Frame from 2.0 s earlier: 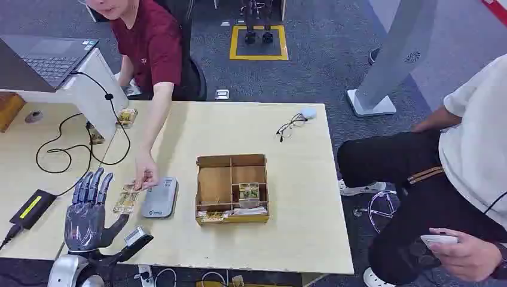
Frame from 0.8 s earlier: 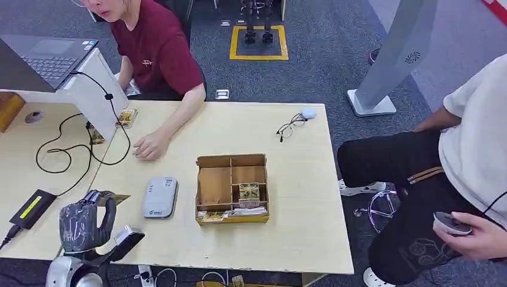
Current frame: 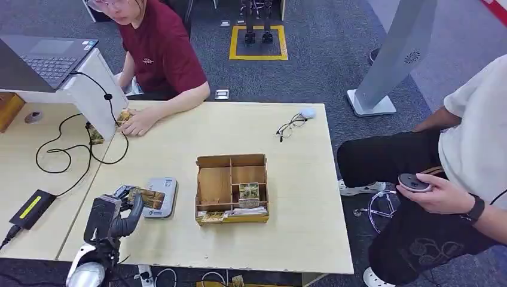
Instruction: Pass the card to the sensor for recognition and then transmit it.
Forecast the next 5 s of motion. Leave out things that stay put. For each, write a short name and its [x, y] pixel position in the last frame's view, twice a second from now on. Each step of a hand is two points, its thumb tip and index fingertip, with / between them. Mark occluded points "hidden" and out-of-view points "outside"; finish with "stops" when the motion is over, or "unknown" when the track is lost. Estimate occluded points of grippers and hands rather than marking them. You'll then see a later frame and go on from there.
gold patterned card: [147, 198] [170, 190] [171, 189] [166, 183] [161, 182] [156, 187] [153, 191] [155, 192] [146, 167] [149, 160] [145, 158]
round white and black device: [414, 183] [389, 190] [401, 191] [401, 197] [392, 205] [386, 213] [384, 214] [403, 188] [389, 175] [377, 180] [392, 178]
robot hand: [139, 196]/[133, 189] [164, 191]/[158, 182] [168, 190]/[160, 181] [162, 183]/[155, 176] [157, 181]/[149, 175] [153, 184]/[144, 179] [151, 187]/[141, 183] [153, 189]/[143, 184] [140, 167]/[131, 162] [149, 161]/[150, 154] [149, 160]/[150, 149]
human hand on the left: [125, 116]/[120, 129] [123, 119]/[116, 128] [124, 122]/[117, 128] [124, 124]/[117, 130] [123, 124]/[117, 131] [122, 124]/[118, 131] [122, 124]/[118, 131] [123, 124]/[119, 132] [123, 121]/[121, 131] [151, 127]/[152, 135] [156, 136]/[154, 143]
human hand on the right: [417, 176]/[398, 187] [390, 183]/[375, 196] [402, 184]/[384, 196] [402, 190]/[384, 202] [392, 199]/[376, 212] [384, 207]/[371, 221] [383, 208]/[369, 221] [408, 180]/[384, 191] [393, 171]/[373, 178] [383, 177]/[365, 182] [398, 173]/[378, 178]

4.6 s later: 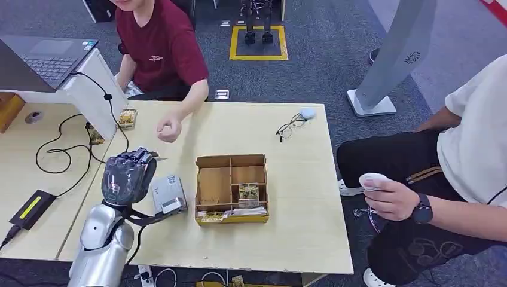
gold patterned card: [150, 159] [144, 157] [139, 155] [140, 147] [131, 121] [126, 118] hidden hidden hidden hidden hidden
round white and black device: [375, 182] [396, 177] [417, 172] [474, 151] [448, 165] [439, 164] [429, 162] [420, 166] stops
robot hand: [152, 161]/[155, 154] [148, 160]/[149, 148] [144, 158]/[143, 143] [159, 166]/[126, 135] [197, 239]/[201, 196] [206, 254]/[221, 220] [209, 245]/[225, 212] [215, 238]/[228, 203] [213, 231]/[224, 202] [210, 224]/[217, 206] [208, 218]/[212, 209]
human hand on the left: [158, 129]/[159, 136] [155, 137]/[153, 145] [153, 146]/[147, 154] [150, 144]/[148, 148] [132, 121]/[124, 127] [121, 119]/[115, 128] [119, 117]/[113, 126] [118, 115]/[113, 125] [119, 113]/[114, 124] [120, 112]/[116, 123] [121, 112]/[118, 122]
human hand on the right: [382, 179]/[364, 183] [402, 172]/[382, 176] [422, 165]/[401, 169] [478, 145]/[457, 145] [466, 154]/[450, 152] [442, 161]/[427, 161] [432, 160]/[416, 160] [423, 164]/[407, 165] [420, 168]/[403, 169] [422, 168]/[405, 171] [424, 168]/[407, 171]

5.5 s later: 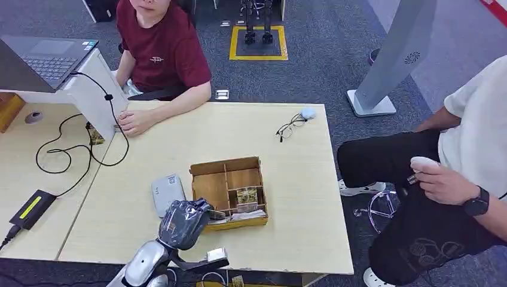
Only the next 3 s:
gold patterned card: [211, 213] [209, 208] [207, 204] [192, 175] [176, 150] [170, 143] [171, 143]
round white and black device: [425, 165] [442, 156] [410, 161] [393, 161] [385, 163] [394, 197] [406, 243]
robot hand: [208, 216]/[212, 208] [206, 207]/[209, 199] [202, 202]/[206, 195] [186, 174]/[190, 168] [171, 151]/[174, 143] [166, 146]/[168, 137] [167, 148]/[170, 136]
human hand on the left: [121, 115]/[119, 124] [157, 129]/[163, 136] [192, 153]/[197, 157] [188, 152]/[196, 163] [177, 146]/[182, 160] [176, 144]/[173, 152] [179, 146]/[178, 153]
human hand on the right: [430, 163]/[412, 166] [445, 157]/[429, 156] [419, 158]/[396, 163] [403, 159]/[380, 164] [396, 160]/[373, 165] [397, 189]/[382, 200] [398, 231]/[395, 250]

